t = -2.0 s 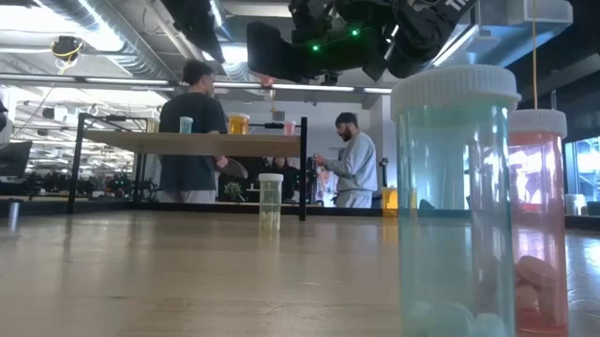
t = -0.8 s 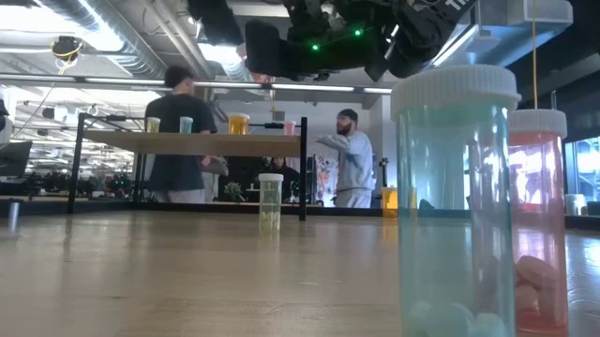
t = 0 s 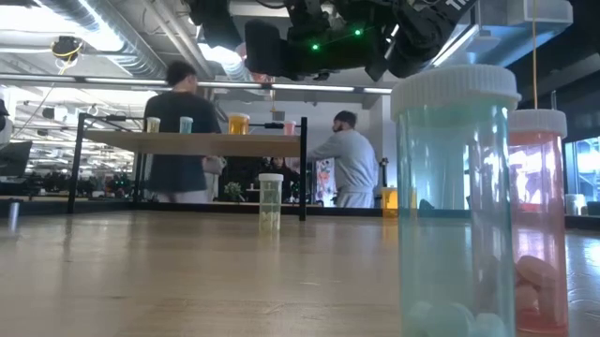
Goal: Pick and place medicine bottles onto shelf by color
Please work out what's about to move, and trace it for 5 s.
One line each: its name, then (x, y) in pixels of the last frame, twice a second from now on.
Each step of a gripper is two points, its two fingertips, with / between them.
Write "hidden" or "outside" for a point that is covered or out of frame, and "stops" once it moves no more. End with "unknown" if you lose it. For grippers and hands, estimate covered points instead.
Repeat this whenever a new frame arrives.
pink pill bottle: (260, 68) (257, 68) (255, 71) (255, 72) (255, 72) (254, 70) (253, 67) (252, 60) (252, 49) (251, 36) (251, 36)
robot's left gripper: (243, 52)/(242, 45) (244, 49)/(242, 42) (246, 59)/(245, 52) (246, 62)/(245, 57) (246, 64)/(244, 59) (246, 64)/(244, 62) (241, 50)/(239, 47) (228, 38)/(226, 35) (205, 41)/(202, 33) (203, 49)/(201, 44) (202, 51)/(202, 44)
robot's right gripper: (247, 64)/(256, 66) (247, 64)/(256, 66) (248, 68)/(256, 70) (248, 69)/(256, 70) (248, 68)/(256, 70) (248, 68)/(256, 69) (246, 66)/(255, 67) (247, 62)/(256, 64) (250, 38)/(258, 41) stops

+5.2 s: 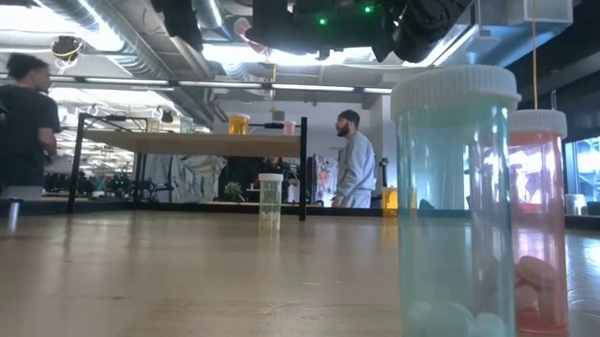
robot's left gripper: (202, 49)/(201, 42) (201, 50)/(199, 44) (199, 57)/(198, 52) (200, 57)/(199, 52) (201, 57)/(201, 53) (201, 57)/(201, 53) (208, 56)/(208, 53) (220, 39)/(216, 31) (234, 29)/(230, 20) (239, 34)/(236, 26) (237, 33)/(233, 24)

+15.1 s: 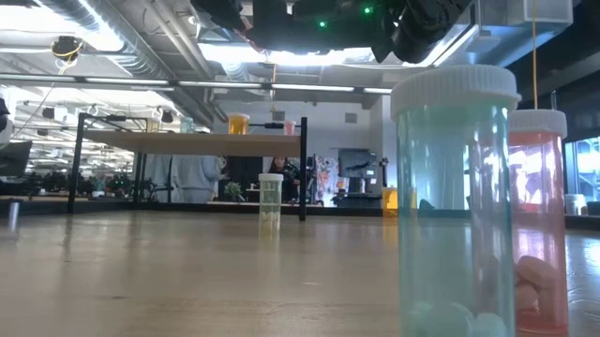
pink pill bottle: (250, 35) (249, 37) (249, 42) (253, 48) (250, 66) (236, 100) (212, 113) (198, 116) stops
robot's left gripper: (248, 34)/(244, 29) (247, 39)/(244, 35) (247, 41)/(245, 38) (247, 45)/(245, 42) (246, 56)/(246, 54) (236, 96)/(234, 94) (214, 107)/(211, 107) (197, 110)/(193, 110) (200, 110)/(196, 110) stops
robot's right gripper: (248, 36)/(258, 38) (246, 36)/(260, 39) (254, 33)/(269, 34) (277, 27)/(290, 29) (302, 23)/(313, 31) (302, 24)/(314, 34) (300, 29)/(310, 40) stops

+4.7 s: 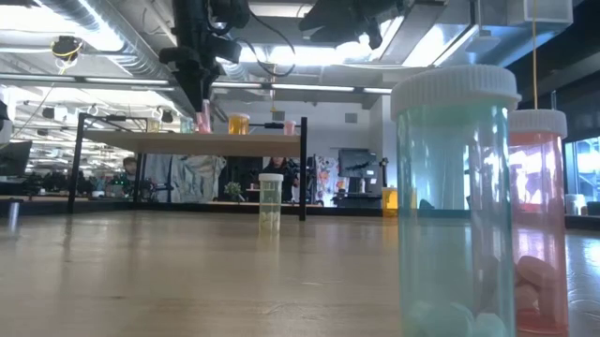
robot's left gripper: (204, 110)/(200, 110) (204, 110)/(201, 110) (198, 111)/(194, 111) (191, 112)/(187, 112) (194, 112)/(191, 112) stops

